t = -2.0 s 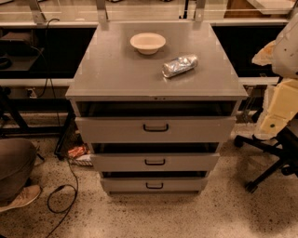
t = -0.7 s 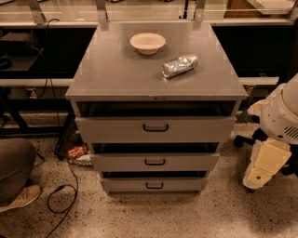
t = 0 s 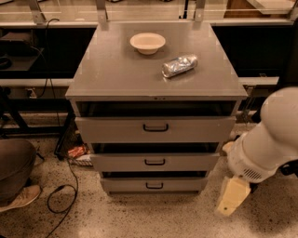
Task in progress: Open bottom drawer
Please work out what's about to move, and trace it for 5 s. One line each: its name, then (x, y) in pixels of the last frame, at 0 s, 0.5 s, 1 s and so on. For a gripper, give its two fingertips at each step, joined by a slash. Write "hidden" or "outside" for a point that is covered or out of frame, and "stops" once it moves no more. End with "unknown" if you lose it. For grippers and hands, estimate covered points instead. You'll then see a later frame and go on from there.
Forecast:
robot gripper with yellow fingers: (223, 148)/(222, 214) (203, 169)/(199, 227) (190, 178)/(183, 229) (189, 181)/(181, 230) (187, 187)/(177, 231) (184, 189)/(173, 228) (183, 195)/(171, 233) (183, 191)/(171, 228) (183, 187)/(171, 222) (181, 182)/(170, 216) (179, 177)/(169, 211)

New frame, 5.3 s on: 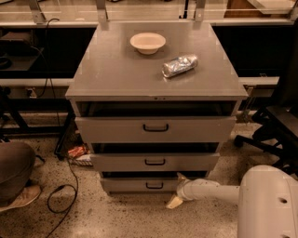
grey drawer with black handle: (154, 183) (154, 183) (154, 183) (154, 183) (154, 184) (154, 186) (154, 188) (154, 190) stops
robot gripper with yellow fingers: (178, 173)/(168, 207) (179, 172)/(170, 204) (178, 173)/(173, 198) (178, 174)/(175, 189) (177, 176)/(175, 188) (180, 181)/(178, 191) (181, 185)/(179, 195) (181, 189)/(179, 200) (181, 192)/(178, 203) stops

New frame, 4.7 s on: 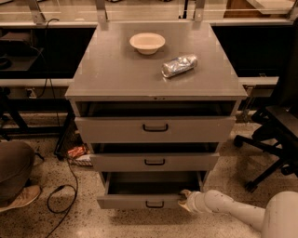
grey drawer with black handle: (154, 191) (154, 191) (154, 191) (154, 191) (154, 191) (154, 192) (154, 194) (154, 195) stops
robot gripper with yellow fingers: (181, 192)/(178, 203) (181, 192)/(178, 203) (181, 192)/(176, 209) (184, 188)/(175, 219) (188, 185)/(176, 220) (185, 189)/(176, 213) (184, 197)/(179, 210) (184, 198)/(179, 212) (185, 199)/(179, 213) (185, 200)/(179, 214) (185, 202)/(180, 216)

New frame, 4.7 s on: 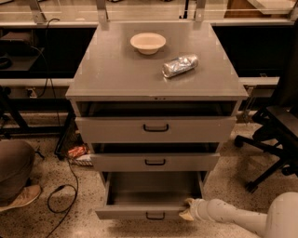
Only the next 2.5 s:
robot gripper with yellow fingers: (185, 200)/(179, 215) (185, 203)/(180, 217) (186, 206)/(180, 220) (187, 208)/(180, 222) (187, 208)/(180, 222) (187, 208)/(178, 226)

